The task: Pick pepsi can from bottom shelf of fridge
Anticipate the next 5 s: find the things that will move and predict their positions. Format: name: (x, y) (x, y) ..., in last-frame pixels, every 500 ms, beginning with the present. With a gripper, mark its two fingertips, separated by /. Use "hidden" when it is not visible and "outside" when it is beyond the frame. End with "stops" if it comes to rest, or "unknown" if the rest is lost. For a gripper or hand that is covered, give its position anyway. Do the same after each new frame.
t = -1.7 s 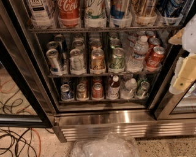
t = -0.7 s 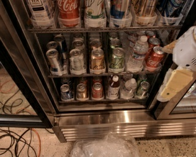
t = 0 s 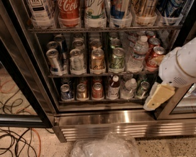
robot gripper: (145, 108)/(154, 60) (138, 114)/(145, 68) (135, 116)/(142, 71) (129, 117)/(139, 72) (114, 117)/(132, 73) (102, 118)/(123, 77) (92, 118)/(118, 83) (84, 118)/(113, 84) (82, 121)/(112, 87) (80, 125)/(111, 92) (77, 128)/(108, 95)

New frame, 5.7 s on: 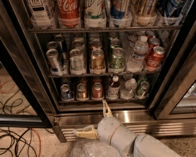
robot gripper: (73, 132)/(104, 100) (72, 134)/(101, 103) (71, 134)/(100, 106) (70, 134)/(99, 108) (69, 132)/(98, 107) (68, 130)/(97, 105) (66, 127)/(95, 104) (64, 127)/(94, 105) (60, 126)/(90, 105) (56, 124)/(86, 103) (54, 122)/(84, 102)

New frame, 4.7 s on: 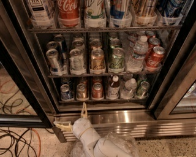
robot gripper: (54, 123)/(84, 102) (53, 121)/(83, 101) (51, 118)/(81, 99) (51, 116)/(81, 99) (51, 115)/(81, 98) (54, 111)/(78, 98) (55, 110)/(77, 98) (54, 108)/(76, 97) (53, 106)/(75, 95) (53, 104)/(74, 93) (54, 98)/(74, 89)

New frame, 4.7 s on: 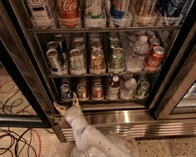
robot gripper: (54, 102)/(74, 92) (55, 96)/(74, 87) (56, 92)/(73, 85) (57, 91)/(72, 84) (58, 90)/(72, 84) (59, 89)/(72, 84) (59, 89)/(71, 84) (59, 88)/(71, 83) (58, 87)/(70, 82) (58, 87)/(71, 82) (59, 89)/(72, 83)

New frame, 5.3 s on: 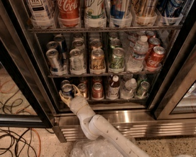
blue pepsi can: (68, 92) (70, 94) (71, 95) (73, 97) (74, 100) (76, 101) (77, 101) (78, 103) (79, 104) (80, 106) (81, 107)
blue pepsi can: (66, 88) (66, 90) (66, 92) stops
robot gripper: (60, 91)/(72, 85) (61, 93)/(73, 86) (62, 96)/(74, 88) (64, 98)/(75, 90) (66, 101)/(77, 92) (68, 102)/(78, 93) (68, 103)/(79, 93) (70, 105)/(81, 94) (71, 107)/(82, 96) (71, 109)/(83, 97) (73, 111)/(84, 98)

